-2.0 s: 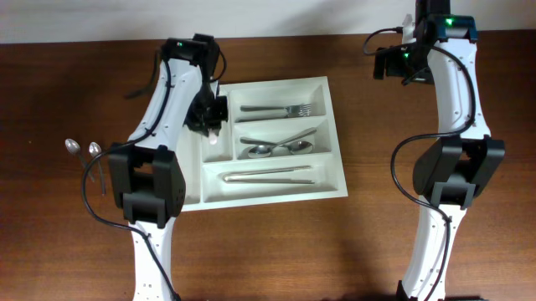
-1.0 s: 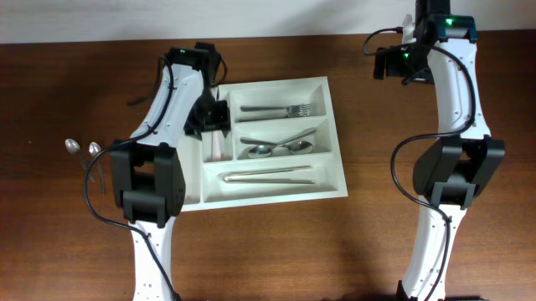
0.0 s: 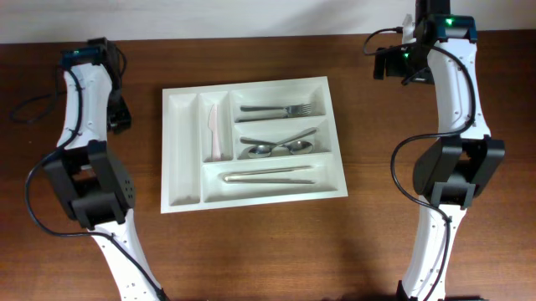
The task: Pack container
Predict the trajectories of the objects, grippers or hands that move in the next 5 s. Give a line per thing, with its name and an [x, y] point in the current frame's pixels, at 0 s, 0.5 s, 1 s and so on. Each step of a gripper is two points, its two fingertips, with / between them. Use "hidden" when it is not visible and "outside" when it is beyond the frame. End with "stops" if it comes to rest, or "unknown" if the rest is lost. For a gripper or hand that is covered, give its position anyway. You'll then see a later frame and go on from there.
robot's left gripper: [88, 139]/[112, 134] [83, 144]/[106, 141] [85, 153]/[107, 150] [81, 152]/[102, 149] [92, 159]/[97, 159] [90, 162]/[96, 161] [82, 159]/[94, 156] [82, 163]/[83, 162] [82, 165]/[82, 165] [93, 147]/[93, 147] [111, 120]/[111, 120]

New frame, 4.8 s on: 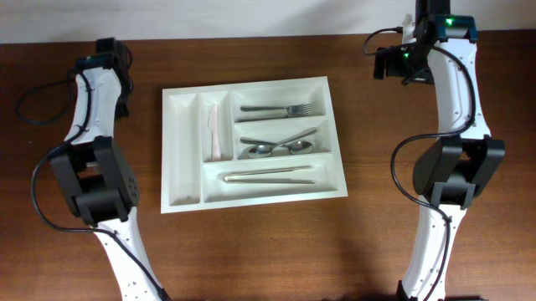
robot's left gripper: [93, 124]/[93, 124] [162, 113]/[162, 113] [183, 107]/[185, 107] [177, 105]/[190, 103] [111, 119]/[124, 115] [77, 134]/[91, 130] [80, 142]/[95, 139] [75, 141]/[90, 137] [73, 143]/[87, 140] [82, 146]/[82, 146] [81, 139]/[81, 139]

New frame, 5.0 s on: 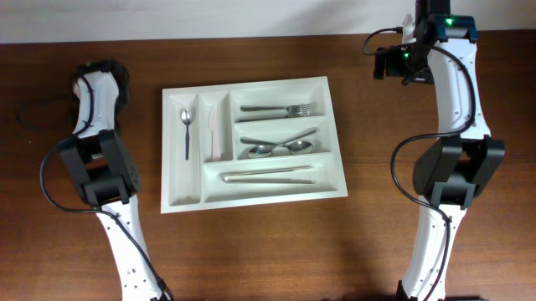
robot's left gripper: [81, 139]/[81, 139] [135, 88]/[135, 88] [185, 87]/[185, 87] [184, 103]/[192, 100] [180, 103]/[198, 96] [145, 70]/[187, 59] [129, 56]/[176, 44] [125, 43]/[172, 29] [76, 4]/outside [66, 93]/[111, 63] [80, 174]/[126, 153]

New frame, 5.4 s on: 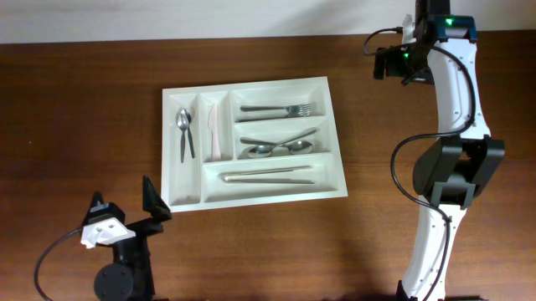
robot's left gripper: [99, 193]/[143, 177] [116, 205]/[158, 191] stops
robot's right gripper: [375, 74]/[413, 78] [375, 74]/[413, 78] [375, 74]/[413, 78] [375, 74]/[413, 78] [373, 80]/[410, 83] [387, 63]/[435, 59] [379, 148]/[427, 141] [365, 190]/[407, 182] stops

